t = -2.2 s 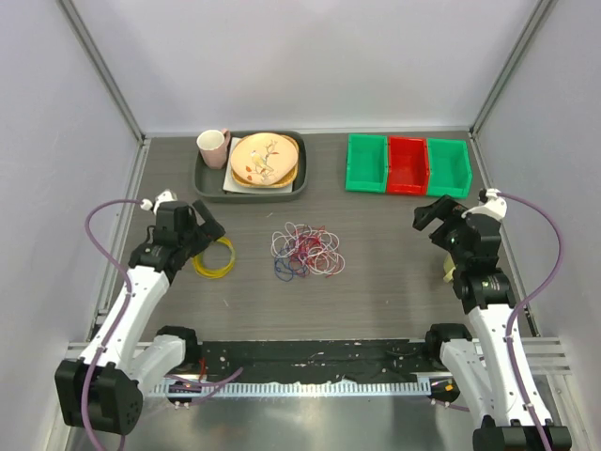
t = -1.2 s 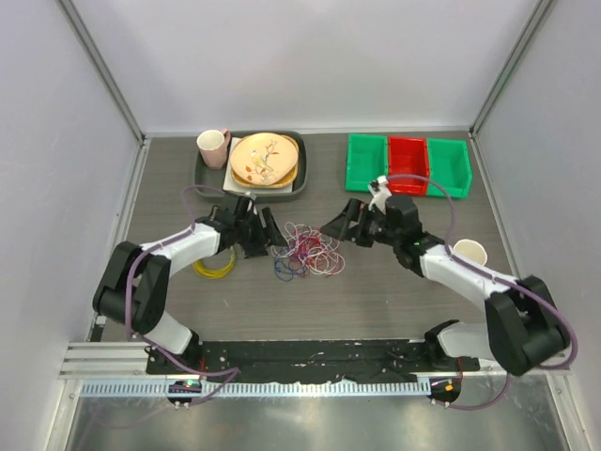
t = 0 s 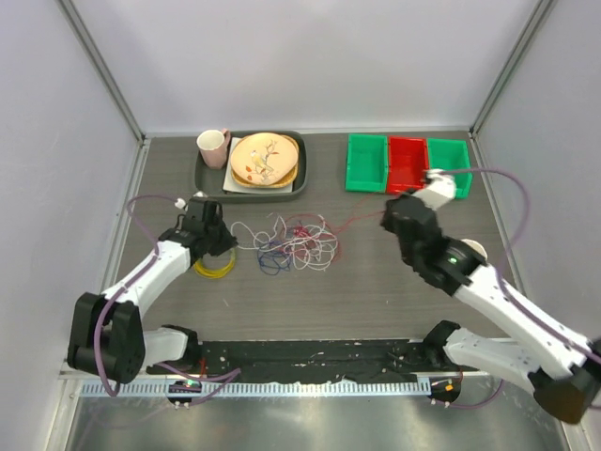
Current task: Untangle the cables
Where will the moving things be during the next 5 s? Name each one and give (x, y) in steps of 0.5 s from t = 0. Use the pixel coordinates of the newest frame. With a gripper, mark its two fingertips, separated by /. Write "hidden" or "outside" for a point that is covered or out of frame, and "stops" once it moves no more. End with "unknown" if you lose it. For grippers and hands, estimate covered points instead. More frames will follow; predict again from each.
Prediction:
red cable: (331, 228) (359, 226) (349, 227) (331, 236) (320, 237) (324, 236) (334, 236) (328, 241) (318, 245) (306, 241) (301, 246)
robot's left gripper: (236, 243)/(236, 243) (233, 246)/(233, 246) (259, 256)/(282, 250) (282, 236)/(301, 242) (311, 237)/(325, 244) (304, 232)/(304, 232) (268, 228)/(269, 228) (300, 242)/(315, 249) (323, 241)/(323, 241) (307, 232)/(308, 232) (304, 239)/(304, 239)
robot's right gripper: (389, 203)/(390, 204) (438, 193)/(439, 194) (370, 203)/(370, 203) (336, 219)/(337, 218) (317, 223)/(317, 222) (324, 224)/(325, 224) (359, 225)/(360, 225) (337, 232)/(338, 232) (321, 233)/(328, 233) (328, 241)/(347, 230) (329, 243)/(348, 228)

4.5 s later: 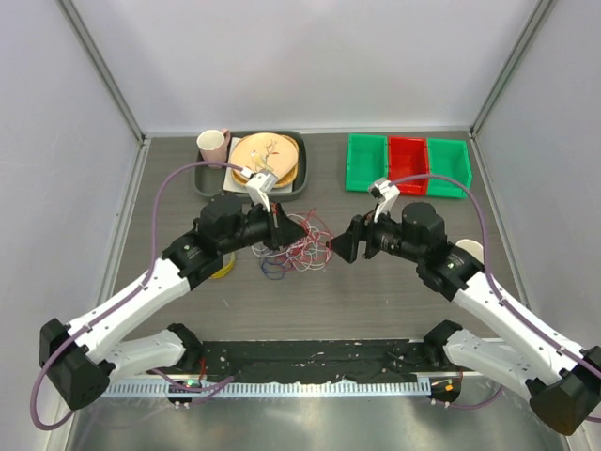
red cable: (305, 241) (301, 246) (299, 244) (308, 236) (323, 243) (348, 248) (368, 248) (399, 240) (407, 249) (404, 242) (366, 206)
robot's left gripper: (307, 231)/(308, 231) (303, 239)/(303, 239) (298, 237)/(298, 237) (267, 228)/(267, 228) (300, 240)/(300, 240) (361, 253)/(362, 253) (373, 253)/(373, 253) (395, 244)/(395, 244) (418, 243)/(418, 243) (421, 246)/(421, 246) (379, 161)/(380, 161)
robot's right gripper: (328, 244)/(346, 231) (328, 240)/(346, 227) (312, 247)/(313, 247) (375, 225)/(375, 225) (358, 221)/(359, 221) (387, 227)/(388, 227) (414, 226)/(415, 227) (456, 210)/(456, 211) (444, 216)/(445, 217) (457, 220)/(458, 220) (390, 192)/(391, 192)

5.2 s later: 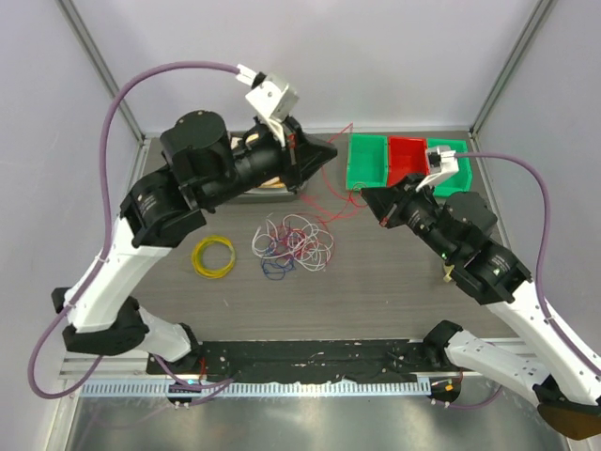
red cable: (333, 193) (353, 220) (381, 243) (376, 259) (368, 255) (369, 257) (371, 259) (371, 258) (369, 253) (361, 197) (390, 124)
robot's left gripper: (339, 149)/(339, 150) (366, 191)/(366, 191) (398, 222)/(398, 222) (382, 246)/(393, 252) (326, 237)/(356, 246) (271, 242)/(302, 245) (261, 244)/(293, 245) (257, 243)/(289, 243) (254, 243)/(287, 243) (251, 242)/(283, 241) (244, 241)/(277, 239)
robot's right gripper: (363, 189)/(364, 189) (394, 188)/(394, 188) (436, 209)/(436, 210) (424, 224)/(425, 225) (397, 239)/(399, 239) (370, 238)/(401, 244) (346, 235)/(378, 237) (363, 232)/(393, 239) (372, 232)/(373, 232) (375, 177)/(375, 177) (422, 93)/(423, 93)

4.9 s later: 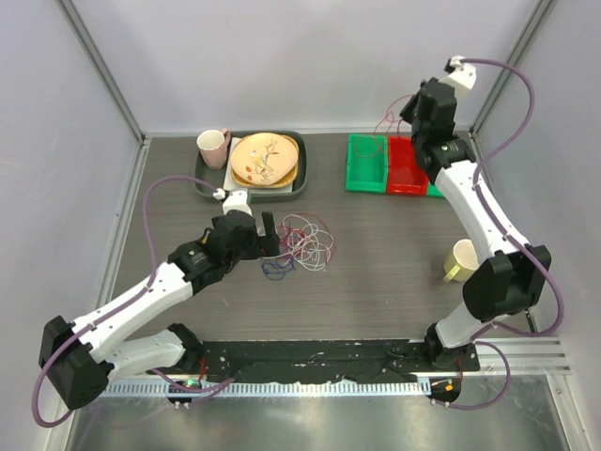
red cable: (387, 127) (415, 97) (408, 122) (406, 122) (404, 122) (401, 140) (404, 163) (405, 171) stops
robot's left gripper: (245, 241)/(278, 239) (242, 241)/(275, 238) (233, 241)/(265, 235) stops
robot's right gripper: (416, 99)/(417, 99) (438, 67)/(439, 68) (433, 93)/(434, 94) (453, 90)/(453, 90) (439, 85)/(440, 86) (412, 118)/(413, 119) (433, 136)/(433, 137) (425, 144)/(425, 144) (407, 156)/(408, 157) (403, 162)/(412, 167) (402, 122)/(429, 136)

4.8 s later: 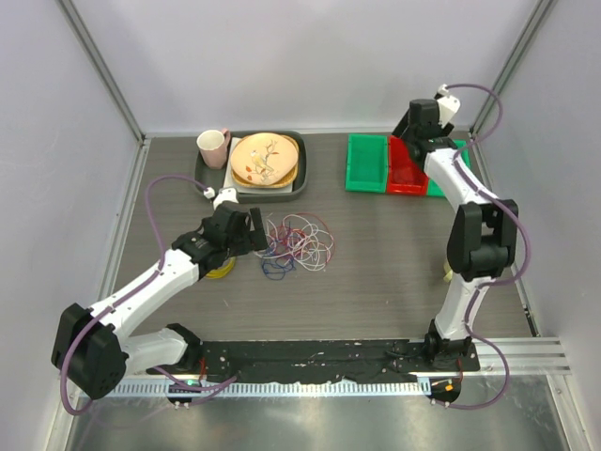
white cable: (293, 241) (293, 241) (293, 241) (292, 240) (307, 235) (326, 226) (329, 199) (330, 178) (328, 171) (319, 175) (303, 180)
white cable: (308, 246) (308, 246) (308, 246) (308, 247) (293, 247) (283, 247) (285, 247) (287, 247) stops
blue cable: (277, 259) (277, 259) (277, 259) (278, 261) (268, 263) (263, 265) (265, 265) (265, 264) (266, 261) (268, 254) (267, 249)
red cable: (302, 238) (302, 238) (302, 238) (300, 239) (286, 240) (279, 240) (282, 240) (285, 240) (288, 238) stops
robot's left gripper: (232, 244)/(264, 238) (241, 245)/(272, 237) (254, 240)/(282, 230) (271, 237)/(278, 234) (237, 231)/(240, 229) (202, 241)/(203, 241) (264, 231)/(293, 237) (285, 216)/(313, 232) (266, 213)/(297, 228) (281, 203)/(281, 203) (238, 121)/(239, 122)
robot's right gripper: (404, 131)/(425, 144) (328, 195)/(354, 192) (302, 219)/(316, 215) (311, 225)/(311, 224) (412, 187)/(413, 188) (468, 201)/(469, 202) (415, 123)/(416, 123) (404, 78)/(405, 78) (392, 69)/(393, 69) (404, 73)/(405, 73) (375, 169)/(376, 169)

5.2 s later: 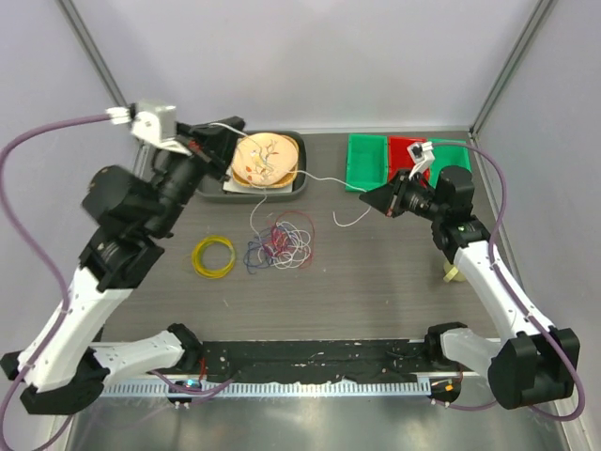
white cable: (285, 183) (299, 195) (301, 199) (303, 205) (299, 196) (345, 122) (346, 114) (390, 103) (460, 103) (466, 118) (480, 125)
white cable: (289, 247) (289, 247) (289, 247) (289, 247) (289, 247) (325, 238) (341, 236) (344, 236) (337, 236) (336, 238) (317, 250)
blue cable: (263, 250) (262, 250) (262, 250) (262, 250) (262, 250) (339, 228) (366, 220) (368, 219) (368, 219) (368, 222) (352, 232)
red cable: (285, 238) (284, 238) (284, 238) (284, 238) (284, 238) (344, 230) (370, 225) (374, 224) (374, 224) (373, 225) (349, 231)
robot's left gripper: (248, 119)/(249, 120) (326, 129)/(327, 129) (322, 141)/(323, 141) (314, 146)/(315, 146) (297, 145)/(307, 151) (266, 202)/(298, 211) (295, 212)/(322, 225) (303, 228)/(331, 234) (332, 208)/(360, 213) (352, 219)/(375, 223) (335, 238)/(335, 238)
robot's right gripper: (362, 196)/(362, 196) (349, 210)/(354, 206) (348, 233)/(363, 203) (306, 207)/(313, 176) (308, 181)/(309, 180) (365, 78)/(366, 77) (364, 67)/(365, 66) (413, 87)/(414, 87) (487, 98)/(487, 98) (495, 111)/(496, 111) (516, 115)/(517, 116)

